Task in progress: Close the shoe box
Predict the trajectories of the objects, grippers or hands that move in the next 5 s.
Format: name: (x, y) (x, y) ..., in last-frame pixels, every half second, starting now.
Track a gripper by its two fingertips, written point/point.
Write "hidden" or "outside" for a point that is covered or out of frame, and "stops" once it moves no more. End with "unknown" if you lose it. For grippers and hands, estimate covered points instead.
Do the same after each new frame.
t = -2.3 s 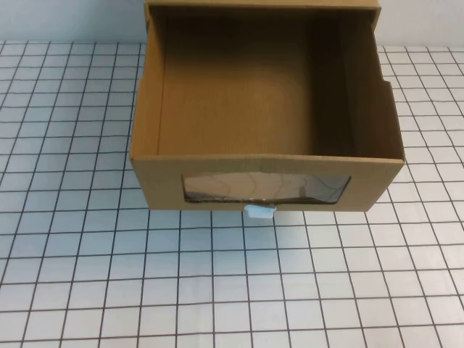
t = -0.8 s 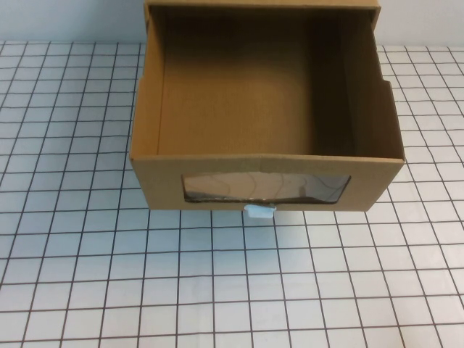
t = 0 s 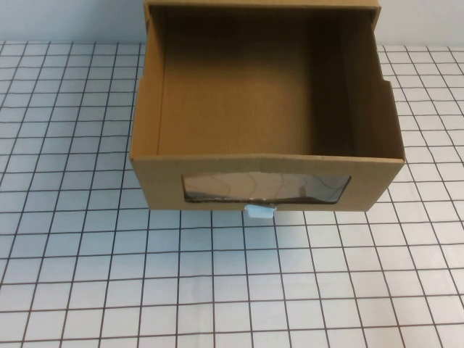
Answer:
brown cardboard shoe box drawer: (265, 113) (265, 113) (265, 113) (265, 113) (265, 113) (265, 113) (265, 113) (265, 113) (265, 114) (266, 116) (262, 103)
right gripper: outside outside outside outside outside (401, 97)/(397, 119) (344, 147)/(344, 167) (304, 190)/(304, 204) (233, 269)/(236, 278) (214, 278)/(218, 286) (206, 223)/(209, 230)

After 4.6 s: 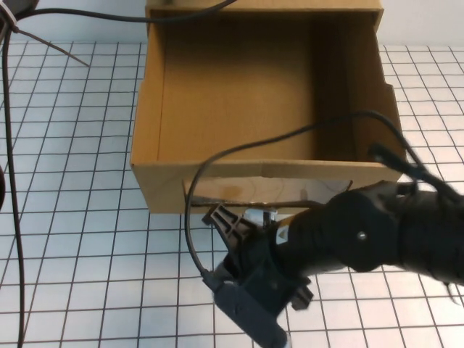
brown cardboard shoe box drawer: (266, 116) (261, 100) (260, 83) (260, 68) (261, 60) (260, 51) stops
left gripper: outside outside outside (168, 5)/(202, 1) outside outside outside outside outside (39, 184)/(40, 209) (9, 292)/(17, 308)
right gripper: (214, 276)/(218, 284) (204, 210)/(207, 216) (216, 160)/(219, 167) (232, 106)/(235, 114) (255, 47)/(257, 55) (255, 36)/(257, 43) outside outside outside outside outside

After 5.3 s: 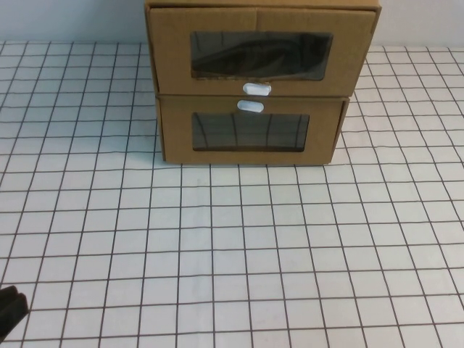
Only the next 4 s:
left gripper: (16, 289)/(27, 307) (9, 278)/(21, 297) outside (4, 317)/(7, 326) stops

